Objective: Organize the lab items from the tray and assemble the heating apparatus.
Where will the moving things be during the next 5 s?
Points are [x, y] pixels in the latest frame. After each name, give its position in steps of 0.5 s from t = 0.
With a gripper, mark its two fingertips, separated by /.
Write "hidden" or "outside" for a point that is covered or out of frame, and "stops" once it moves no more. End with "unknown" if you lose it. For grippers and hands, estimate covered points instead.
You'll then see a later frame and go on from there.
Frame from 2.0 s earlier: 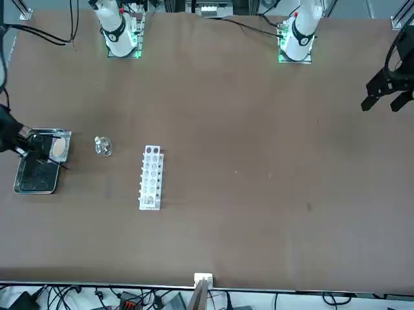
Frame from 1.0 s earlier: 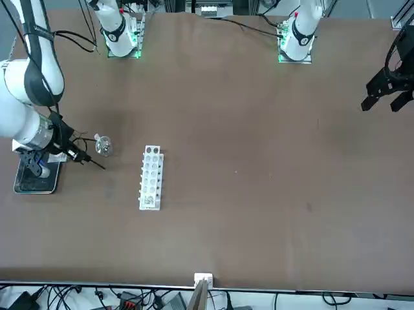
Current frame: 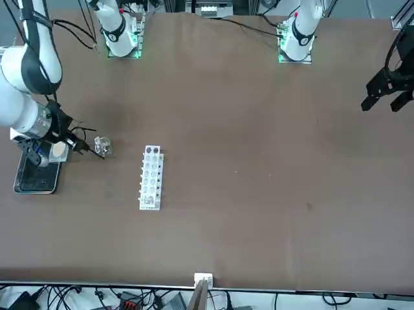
black wire tripod stand: [83, 140] [88, 140] [92, 141] [96, 143] [99, 145] [102, 146] stops
left gripper: [87, 150]/[89, 148] [93, 148]/[94, 146] [96, 149]/[98, 146] [99, 151]/[101, 148] [102, 152]/[104, 149] [104, 154]/[107, 151] [103, 154]/[106, 151] [94, 151]/[97, 147] [66, 144]/[69, 139] [44, 140]/[47, 135] [41, 145]/[43, 135]

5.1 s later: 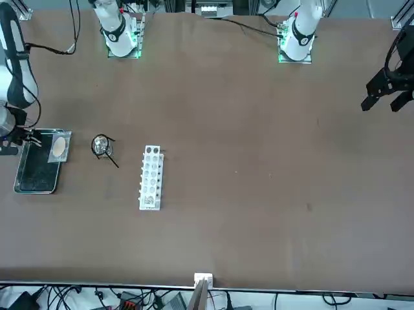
left gripper: [41, 147]/[42, 136] [51, 151]/[52, 140] [65, 155]/[65, 144] [72, 155]/[73, 145] [75, 154]/[76, 145] [78, 153]/[78, 145] [79, 152]/[79, 144] [78, 150]/[78, 143] stops

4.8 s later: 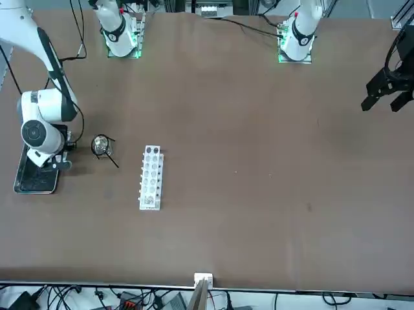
square wire gauze with white centre: [59, 147] [59, 147] [59, 147] [57, 148] [55, 149] [52, 149] hidden hidden [19, 148] [43, 149] [71, 147]
left gripper: [76, 147]/[76, 143] [77, 148]/[77, 145] [77, 148]/[77, 146] [76, 149]/[76, 147] [74, 150]/[74, 147] [71, 150]/[71, 147] [64, 149]/[64, 146] [51, 146]/[51, 144] [25, 144]/[25, 142] [44, 144]/[44, 142] [75, 142]/[75, 139]

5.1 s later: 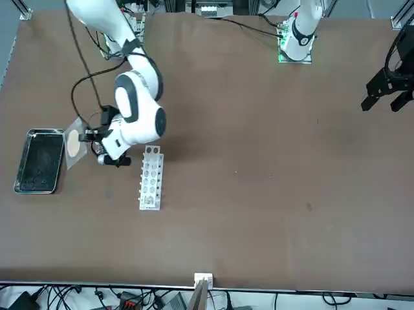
square wire gauze with white centre: [75, 143] [91, 143] [95, 146] [97, 146] stops
left gripper: [80, 139]/[80, 136] [98, 139]/[98, 137] [103, 142]/[103, 139] [106, 142]/[106, 140] [106, 142]/[106, 139] [107, 141]/[107, 139] [107, 139]/[107, 136] [107, 136]/[107, 134] [107, 134]/[107, 131] [107, 132]/[107, 129] [106, 129]/[106, 124]

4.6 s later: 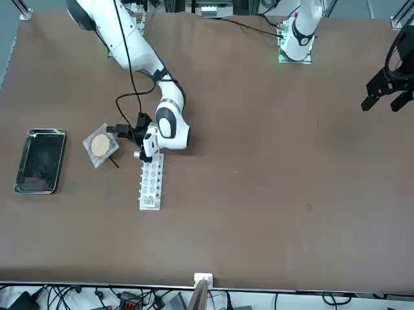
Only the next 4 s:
left gripper: [107, 131]/[107, 128] [106, 128]/[106, 123] [105, 125]/[106, 119] [103, 126]/[104, 119] [101, 131]/[102, 124] [89, 135]/[89, 127] [76, 139]/[73, 128] [71, 135]/[66, 122] [64, 123]/[59, 108]

